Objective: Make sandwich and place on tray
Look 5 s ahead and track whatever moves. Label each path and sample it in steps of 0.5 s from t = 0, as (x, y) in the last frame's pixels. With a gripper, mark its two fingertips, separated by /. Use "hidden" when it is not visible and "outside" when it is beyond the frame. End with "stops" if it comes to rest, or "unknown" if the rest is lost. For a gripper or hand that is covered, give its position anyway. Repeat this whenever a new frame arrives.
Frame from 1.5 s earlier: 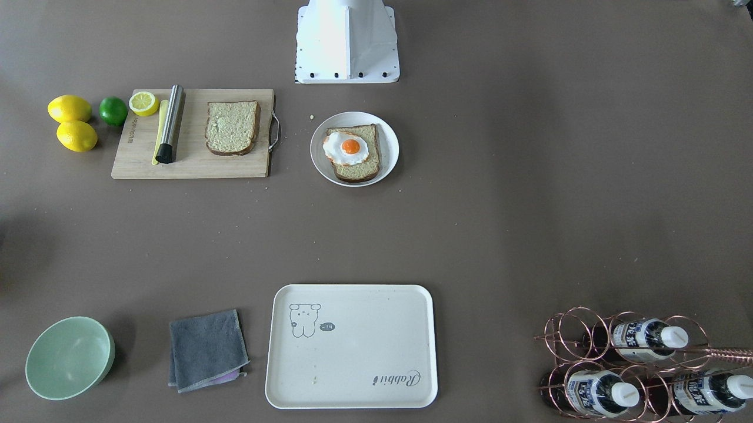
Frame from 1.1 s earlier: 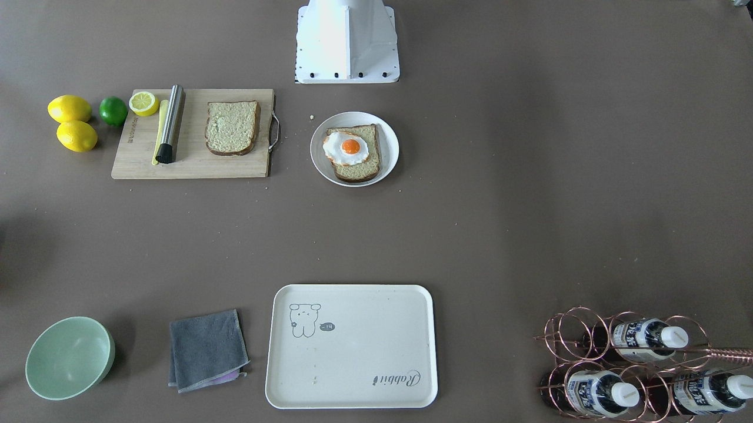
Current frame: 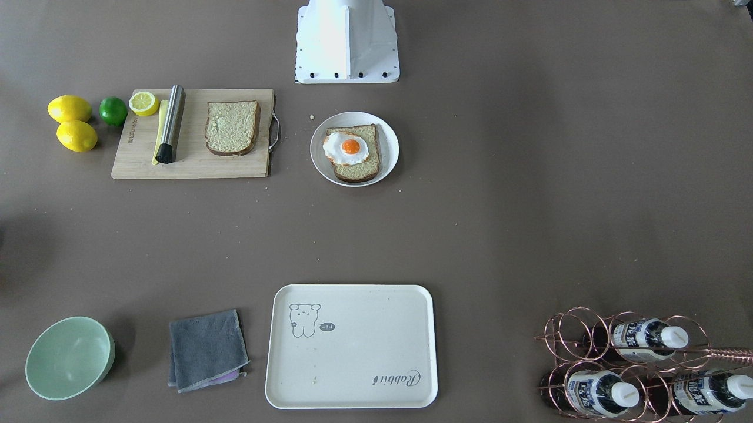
plain bread slice: (233, 127) (233, 127) (233, 127) (233, 127) (233, 127) (233, 127) (233, 127) (233, 127) (233, 127) (238, 126) (248, 124)
robot's right gripper: outside (12, 148)/outside (104, 137)/(65, 143) (179, 127)/(143, 132) (234, 127)/(203, 132) (234, 126)/(205, 130) (226, 124)/(198, 127) (224, 125)/(204, 128) (223, 126)/(207, 128) (217, 126)/(215, 127) (220, 124)/(218, 125)

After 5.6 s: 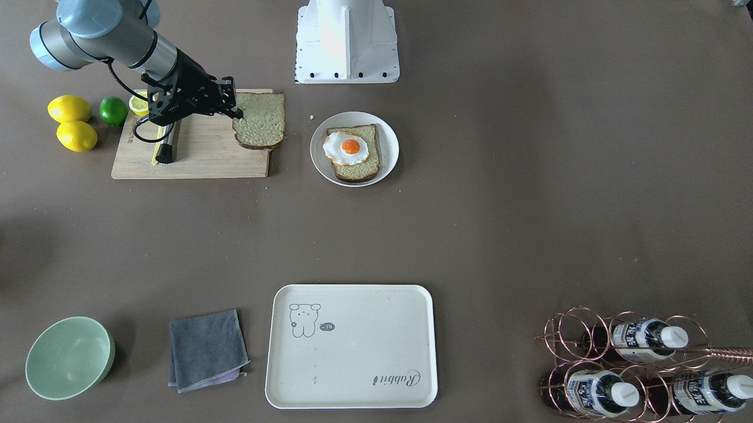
plain bread slice: (259, 121) (290, 127) (320, 133) (351, 139) stops
robot's left gripper: outside outside outside outside outside outside outside/(744, 92) (731, 105)/(697, 97) (644, 122)/(612, 114) (557, 133)/(525, 126) (472, 133)/(438, 128)
robot's right gripper: (244, 117)/(242, 118) (295, 121)/(293, 122) (328, 126)/(326, 127) (334, 137)/(332, 138) (333, 138)/(330, 140) (336, 136)/(330, 140) (339, 135)/(315, 146) (304, 139)/(270, 152) (242, 152)/(206, 160) (163, 165)/(126, 173) (95, 167)/(55, 176)

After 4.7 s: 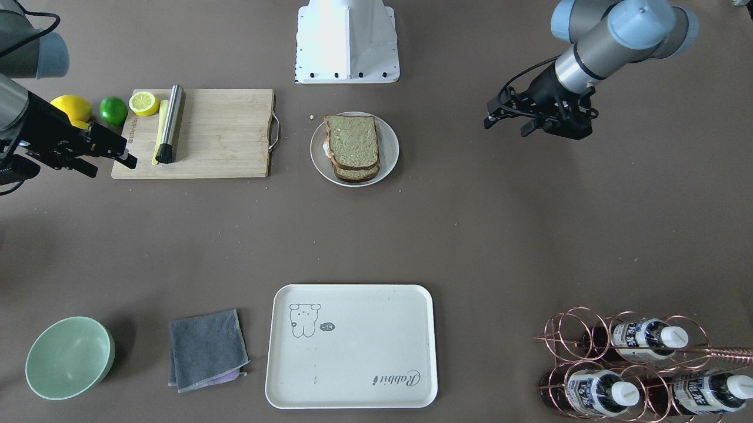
plain bread slice: (352, 141) (352, 141) (351, 140) (350, 138) (348, 135) (346, 142) (345, 159) (351, 215) (335, 283) (337, 308) (341, 327)
round white plate: (354, 149) (354, 149) (354, 149) (352, 146) (350, 144) (350, 150) (351, 167) (358, 225) (344, 291) (346, 317) (351, 336)
bread slice with fried egg: (353, 153) (353, 153) (353, 152) (350, 150) (348, 148) (347, 155) (348, 171) (354, 229) (340, 296) (341, 321) (346, 339)
robot's left gripper: (524, 135)/(491, 127) (448, 131)/(413, 126) (415, 137)/(384, 133) (405, 142)/(382, 140) (399, 145)/(384, 143) (388, 144)/(387, 144) (393, 162)/(392, 162) (406, 217)/(404, 217) (396, 278)/(394, 278) (393, 312)/(391, 312) (401, 325)/(399, 326)
robot's right gripper: (138, 166)/(101, 174) (70, 167)/(29, 176) (29, 162)/outside (24, 161)/outside (23, 160)/outside (23, 159)/outside (22, 157)/outside (20, 155)/outside stops

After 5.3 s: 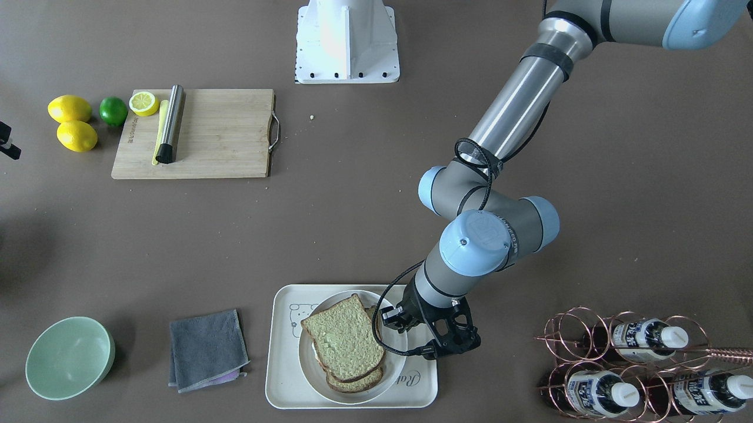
robot's left gripper: (402, 329)/(400, 329) (414, 331)/(397, 335) (432, 322)/(402, 327) (492, 274)/(459, 275) (595, 222)/(557, 218) (693, 180)/(649, 173) outside/(718, 139) outside outside outside outside
robot's right gripper: (17, 157)/outside (20, 159)/outside (24, 159)/outside (20, 165)/outside outside outside outside outside stops

